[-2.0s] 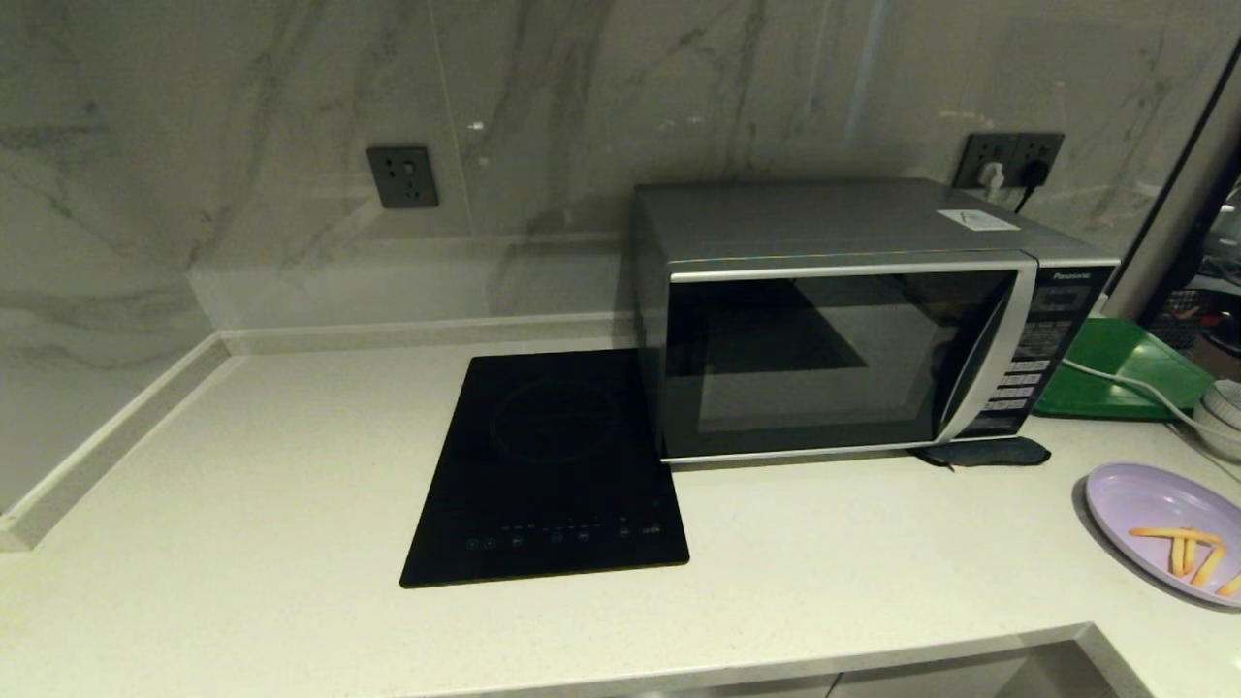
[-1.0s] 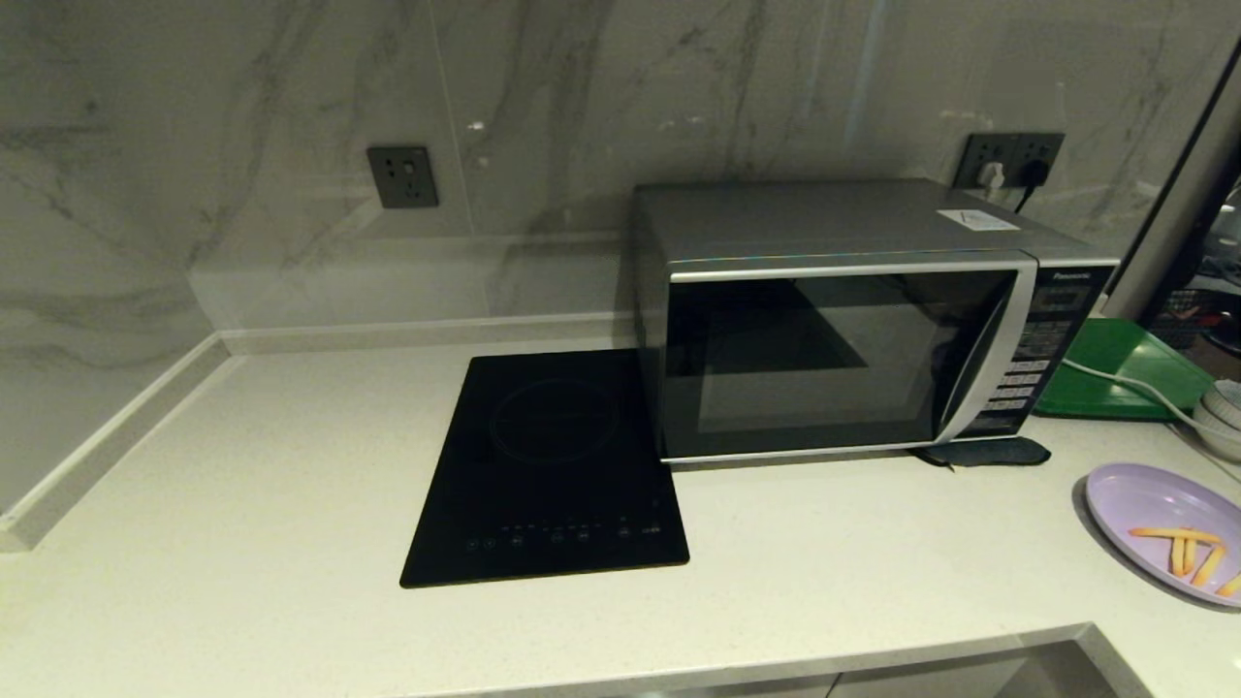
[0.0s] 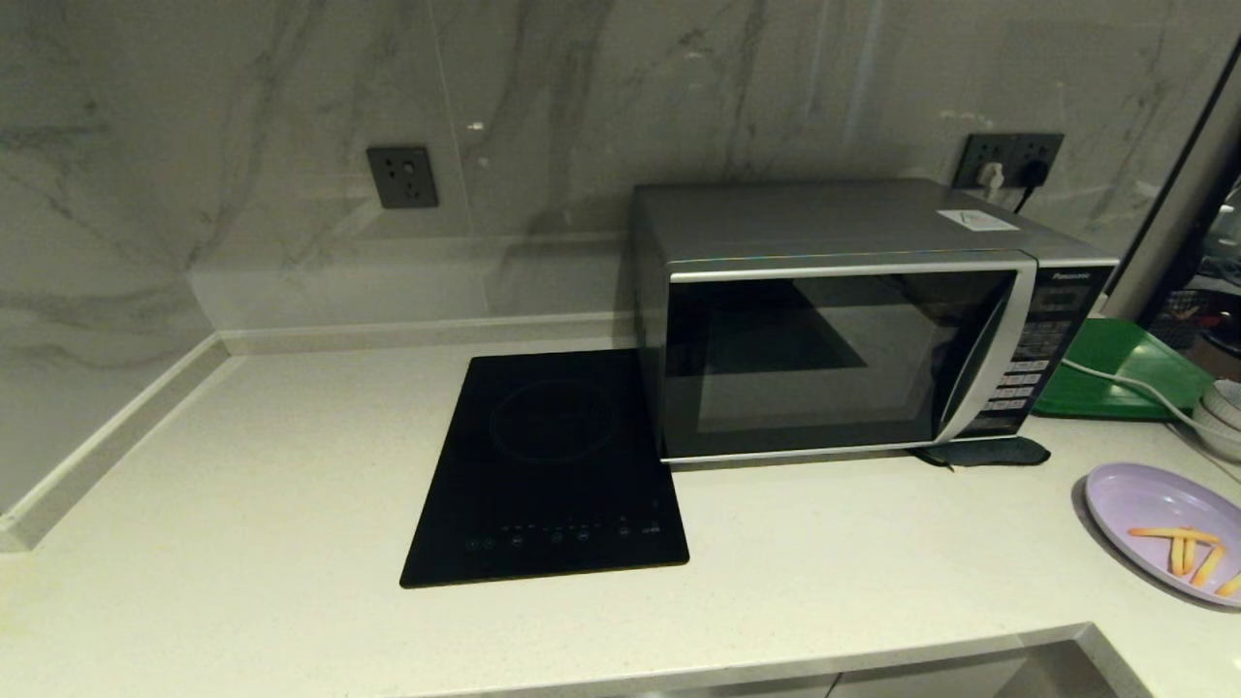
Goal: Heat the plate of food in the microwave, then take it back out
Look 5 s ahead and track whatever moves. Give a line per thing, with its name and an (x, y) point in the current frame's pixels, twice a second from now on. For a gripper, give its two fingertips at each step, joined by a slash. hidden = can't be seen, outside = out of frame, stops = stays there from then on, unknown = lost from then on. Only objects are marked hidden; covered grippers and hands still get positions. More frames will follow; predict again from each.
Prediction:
robot's right gripper: outside outside outside outside (1214, 511)/(1217, 511) (1140, 481)/(1143, 482) (1085, 487)/(1155, 504) (1078, 458)/(1189, 481) (1016, 411)/(1132, 435) (976, 422)/(1086, 444) (963, 409)/(1066, 432)

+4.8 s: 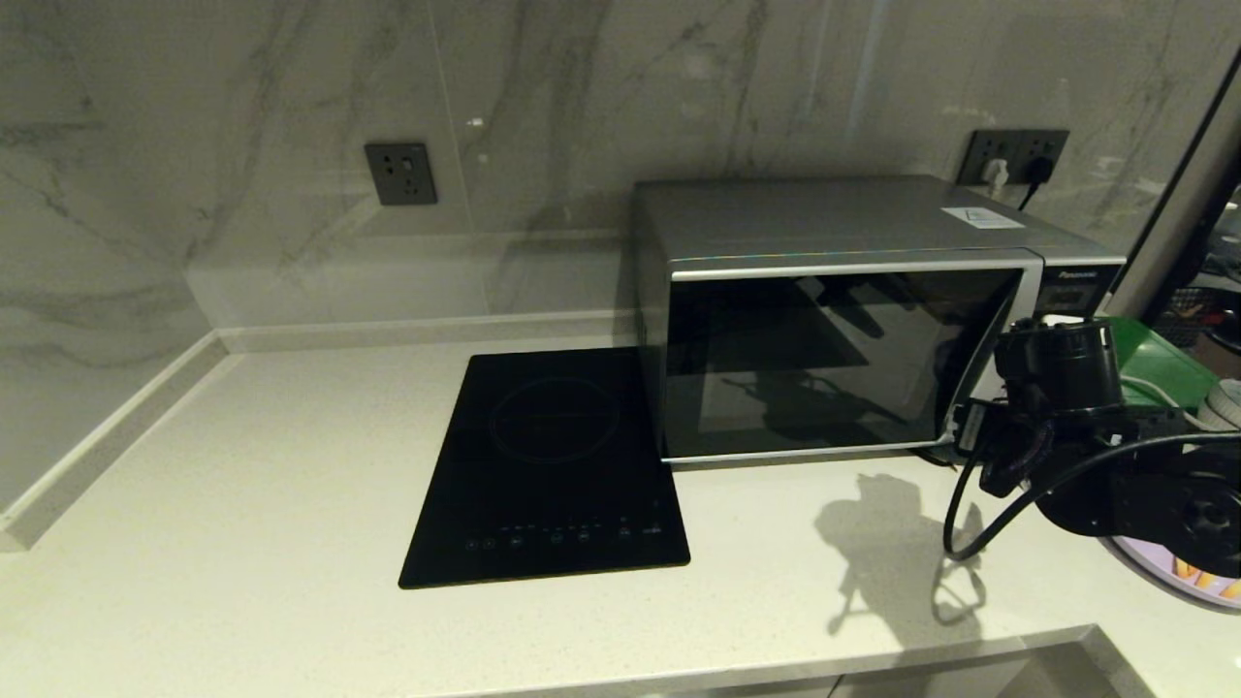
robot's right gripper: (961, 413)/(1067, 436) (965, 394)/(1065, 418) (963, 385)/(1059, 408) (966, 385)/(1058, 409) (978, 384)/(1070, 409) (993, 388)/(1055, 405) (1010, 398)/(1028, 403) (1001, 404)/(1020, 409) (1004, 415)/(1023, 420) (1009, 421)/(1029, 426) (982, 413)/(1043, 428)

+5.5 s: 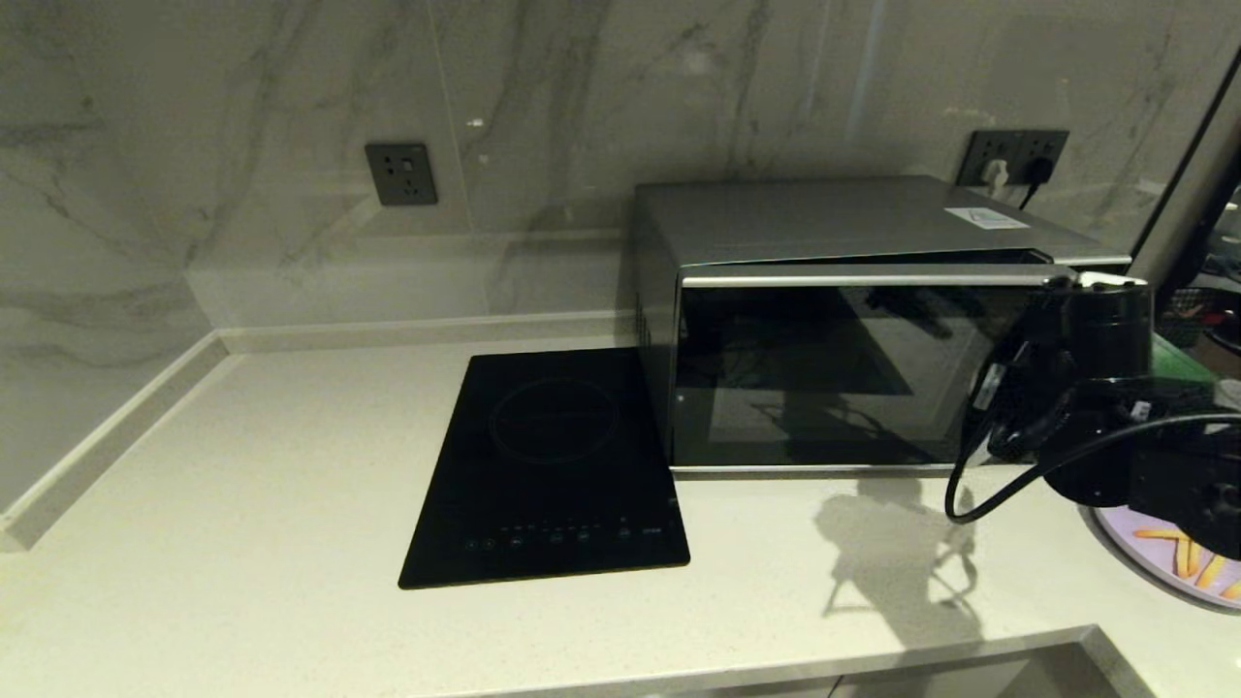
microwave door: (847, 374) (847, 374) (847, 374) (847, 374) (847, 374) (847, 374) (847, 374) (847, 374) (867, 390) (890, 415) (902, 430)
robot's right gripper: (986, 372)/(1083, 397) (1075, 201)/(1222, 208) (1091, 200)/(1233, 196) (1100, 198)/(1197, 199) (1112, 206)/(1116, 206) (1064, 219)/(1067, 219) (1036, 242)/(1039, 242) (1028, 263)/(1031, 263) (1065, 282)/(1068, 282) (1107, 330)/(1110, 331) outside

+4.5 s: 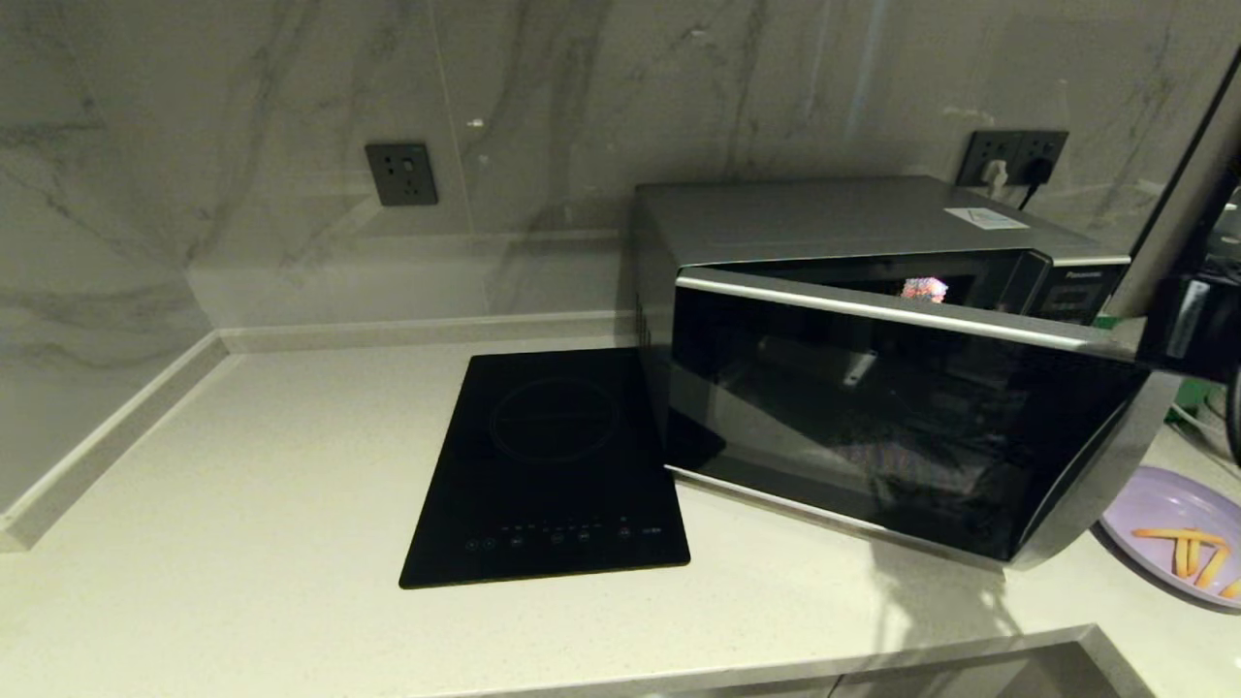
microwave door: (892, 417) (903, 431) (910, 441) stops
robot's right gripper: (1114, 335)/(1117, 336) outside outside (1224, 451)/(1227, 453) outside outside outside (1209, 322)/(1212, 324) (1192, 335)/(1195, 336) (1170, 360)/(1173, 361) (1155, 384)/(1158, 385)

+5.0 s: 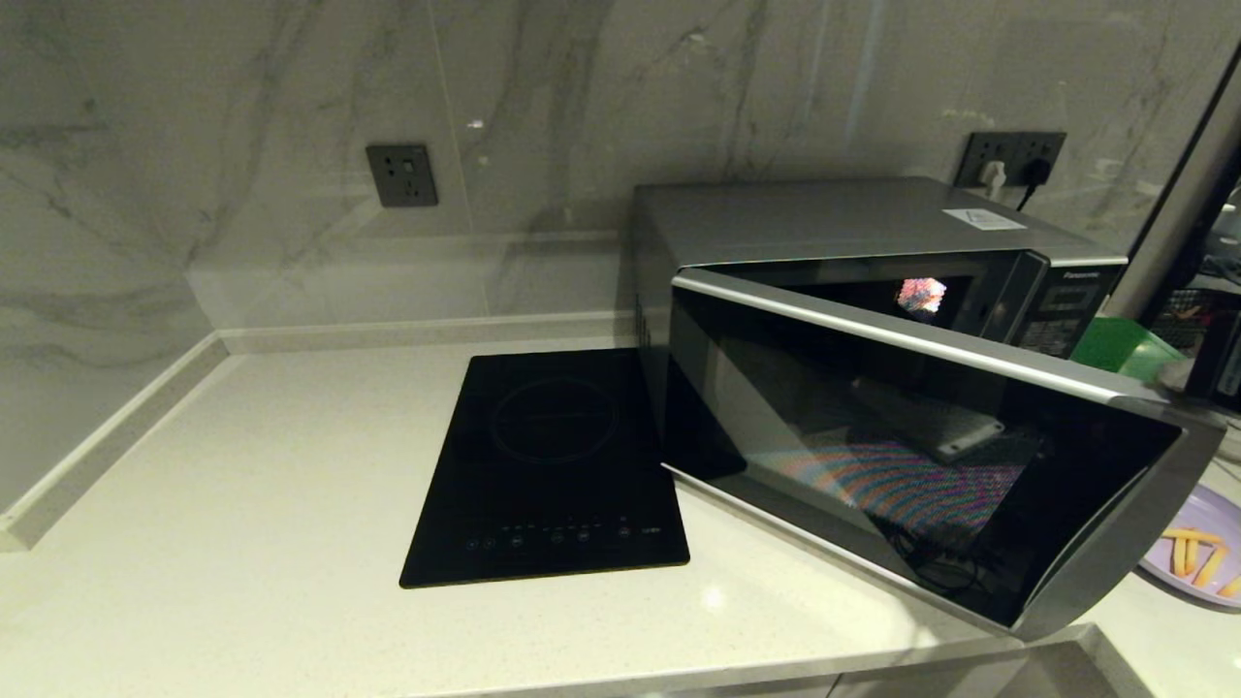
microwave door: (913, 448) (915, 460) (915, 472) (914, 486) (905, 509) (880, 535) (846, 547) (823, 555) stops
robot's right gripper: (1155, 384)/(1158, 385) (1157, 416)/(1161, 417) (1161, 429)/(1165, 430) (1148, 440)/(1151, 441) (1125, 448)/(1128, 449) (1118, 452)/(1120, 453) (1113, 463)/(1116, 463) (1142, 449)/(1145, 450) outside outside outside

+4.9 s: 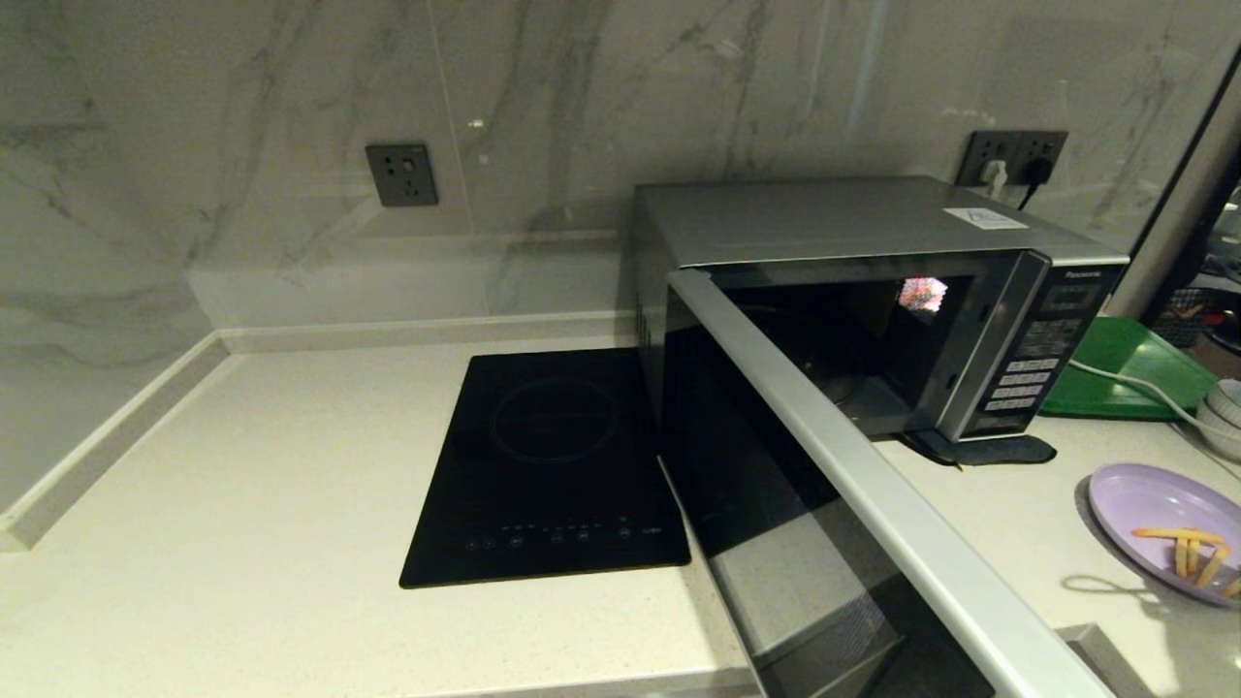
robot's right gripper: outside outside outside outside outside (1224, 595)/outside (1235, 607)/outside outside outside outside outside

